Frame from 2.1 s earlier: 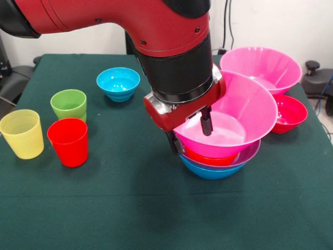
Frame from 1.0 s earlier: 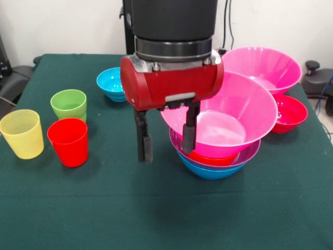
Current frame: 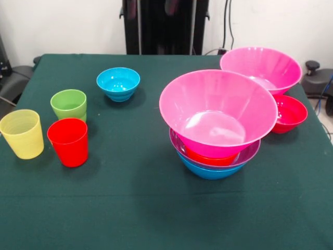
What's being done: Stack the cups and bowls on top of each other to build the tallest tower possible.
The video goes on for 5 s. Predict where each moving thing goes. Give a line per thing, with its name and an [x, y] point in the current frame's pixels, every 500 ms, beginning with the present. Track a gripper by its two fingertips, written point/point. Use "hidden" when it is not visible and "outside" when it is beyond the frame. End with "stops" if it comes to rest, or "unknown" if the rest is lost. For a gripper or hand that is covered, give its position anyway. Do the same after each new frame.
gripper: [167, 11]/[136, 14] outside outside outside outside outside outside outside outside outside/[222, 0] [235, 7]/[209, 10]

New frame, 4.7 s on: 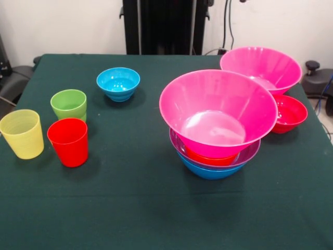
gripper: [242, 0]/[217, 3] [228, 17]/[203, 19] [219, 46]/[195, 49] [226, 50]/[204, 53] [245, 32]/[223, 35] [254, 27]/[232, 30] [243, 22]/[223, 25] [235, 25]/[216, 26] [230, 33]/[212, 34] [229, 39]/[211, 40] [237, 47]/[220, 49]

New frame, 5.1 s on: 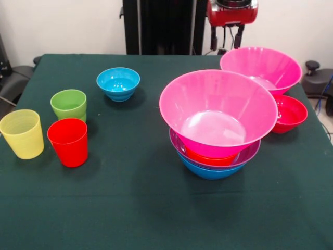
gripper: [237, 48]/[220, 49] [233, 52]/[216, 53] [225, 55]/[209, 56] [225, 62]/[209, 63] [225, 85]/[207, 87] [240, 72]/[224, 74] [239, 49]/[223, 51] [240, 53]/[224, 56] [239, 57]/[224, 59] [235, 59]/[220, 61] [235, 59]/[220, 61]

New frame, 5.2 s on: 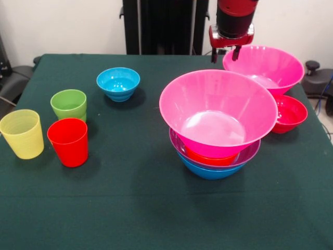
large pink bowl: [263, 72] [263, 72] [263, 72] [263, 72] [263, 72] [263, 72] [261, 70] [257, 67] [253, 57] [250, 59] [264, 65]
gripper: [235, 60]/[220, 62] [234, 62]/[218, 63] [230, 62]/[214, 63] [221, 65]/[205, 66] [225, 67]/[209, 69] [239, 62]/[222, 65] [246, 62]/[230, 65] [232, 70]/[218, 73] [225, 75]/[211, 78] [216, 77]/[202, 79] [207, 78]/[207, 78]

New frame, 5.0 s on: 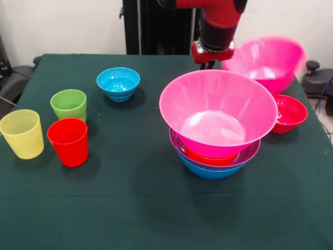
large pink bowl: [264, 65] [275, 68] stops
gripper: [207, 78]/[207, 78] [203, 80]/[203, 80] [207, 80]/[201, 81] [212, 78]/[196, 79] [210, 64]/[195, 66] [212, 35]/[197, 36] [218, 33]/[201, 34] [233, 32]/[214, 34] [258, 37]/[239, 39] [259, 43]/[241, 46] [244, 55]/[228, 56]

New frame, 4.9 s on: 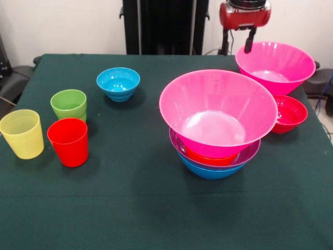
large pink bowl: [275, 68] [275, 68] [275, 68] [275, 68] [275, 68] [273, 65] [264, 63] [256, 63] [248, 66] [246, 68] [246, 68]
gripper: [247, 53]/[231, 54] [236, 61]/[219, 62] [237, 66]/[220, 68] [259, 52]/[242, 57] [260, 55]/[245, 60] [257, 63]/[243, 67] [247, 68]/[233, 72] [238, 68]/[223, 71] [234, 67]/[220, 69] [230, 67]/[215, 68] [222, 67]/[207, 67]

